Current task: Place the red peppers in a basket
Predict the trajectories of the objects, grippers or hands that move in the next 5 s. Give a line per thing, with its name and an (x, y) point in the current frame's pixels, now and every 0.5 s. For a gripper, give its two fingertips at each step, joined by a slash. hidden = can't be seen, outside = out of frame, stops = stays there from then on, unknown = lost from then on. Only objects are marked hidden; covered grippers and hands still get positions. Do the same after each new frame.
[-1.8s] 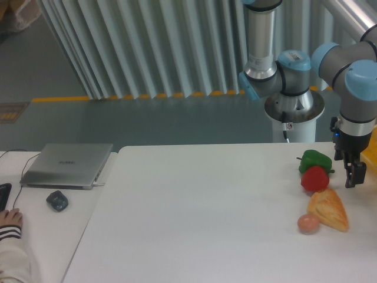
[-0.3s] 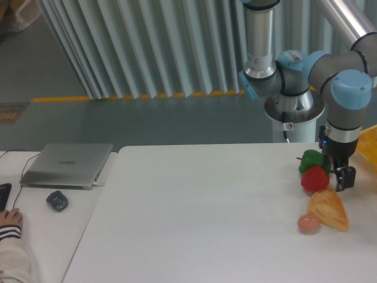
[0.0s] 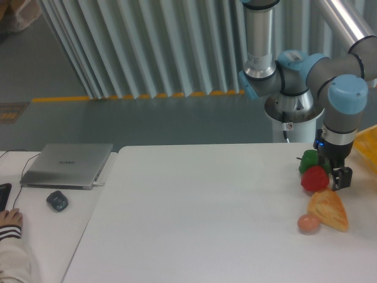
gripper: (336, 189)/(320, 165) (323, 183)/(308, 159) (338, 169)/(316, 148) (346, 168)/(321, 149) (335, 175)/(311, 156) (337, 176)/(313, 158) (326, 182)/(303, 163) (327, 185)/(304, 166) (330, 186)/(306, 167) stops

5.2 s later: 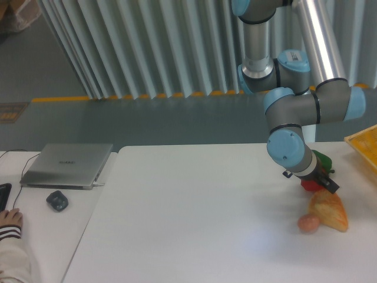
gripper: (331, 187)/(307, 168) (328, 188)/(306, 170) (325, 186)/(308, 172) (322, 187)/(309, 176) (319, 185)/(308, 175) (321, 190)/(298, 171) (314, 190)/(292, 170) (313, 188)/(293, 169) (319, 189)/(299, 170) (317, 187)/(298, 167) (314, 188)/(294, 169)

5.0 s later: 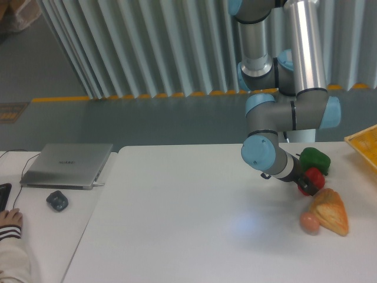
red bell pepper: (311, 182) (311, 182) (311, 181) (310, 181) (309, 181) (308, 182) (305, 180) (309, 176) (341, 168) hidden hidden
gripper: (314, 188)/(294, 169) (313, 188)/(295, 169) (314, 190)/(294, 172) (311, 190)/(292, 172) (309, 188)/(296, 177) (306, 190)/(296, 181) (303, 187)/(293, 178) (310, 182)/(299, 172) (339, 173)/(329, 161) (376, 163)/(369, 150) outside

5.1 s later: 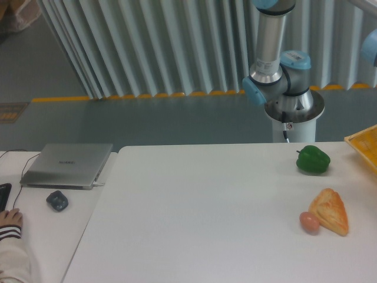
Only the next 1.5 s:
gripper: outside outside outside outside/(368, 150)

